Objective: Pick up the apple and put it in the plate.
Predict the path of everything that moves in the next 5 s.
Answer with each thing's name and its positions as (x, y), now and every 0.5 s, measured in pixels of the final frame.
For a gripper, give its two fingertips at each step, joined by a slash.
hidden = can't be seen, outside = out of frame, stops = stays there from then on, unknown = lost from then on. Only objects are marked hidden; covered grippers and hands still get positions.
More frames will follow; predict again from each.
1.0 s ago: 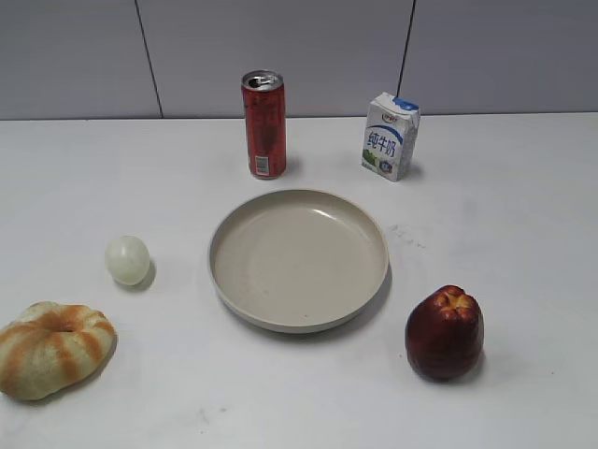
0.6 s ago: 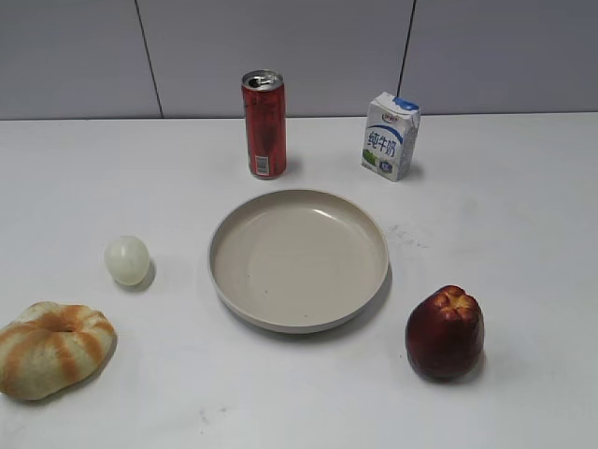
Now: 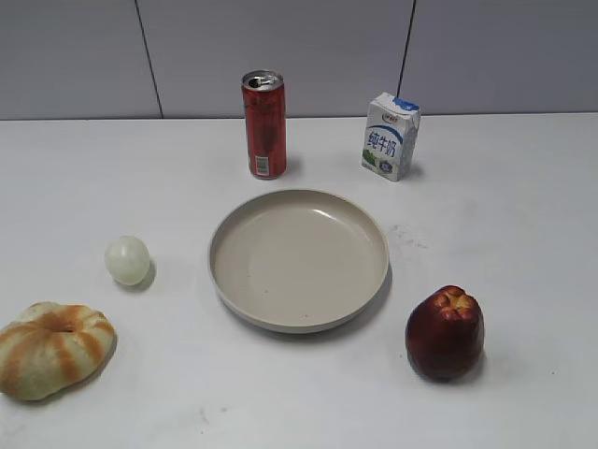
dark red apple: (445, 333) (445, 333) (445, 333) (445, 333) (432, 295) (402, 219) (316, 210) (311, 243) stops
robot's right gripper: outside outside (508, 269)/(565, 271) (426, 312)/(482, 302) (423, 320)/(476, 312) (385, 210)/(437, 204) (294, 204)/(340, 192) (286, 235)/(334, 221) (267, 187)/(319, 173) (405, 83)/(454, 85) (516, 67)/(572, 67)

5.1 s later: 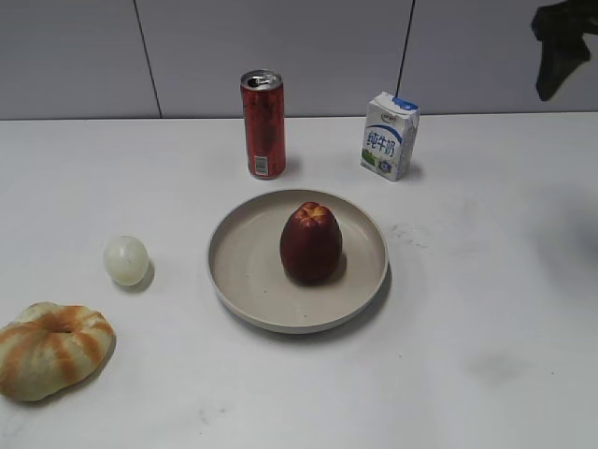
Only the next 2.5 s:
robot's right gripper: (535, 73)/(594, 72) outside outside/(541, 149) outside stops

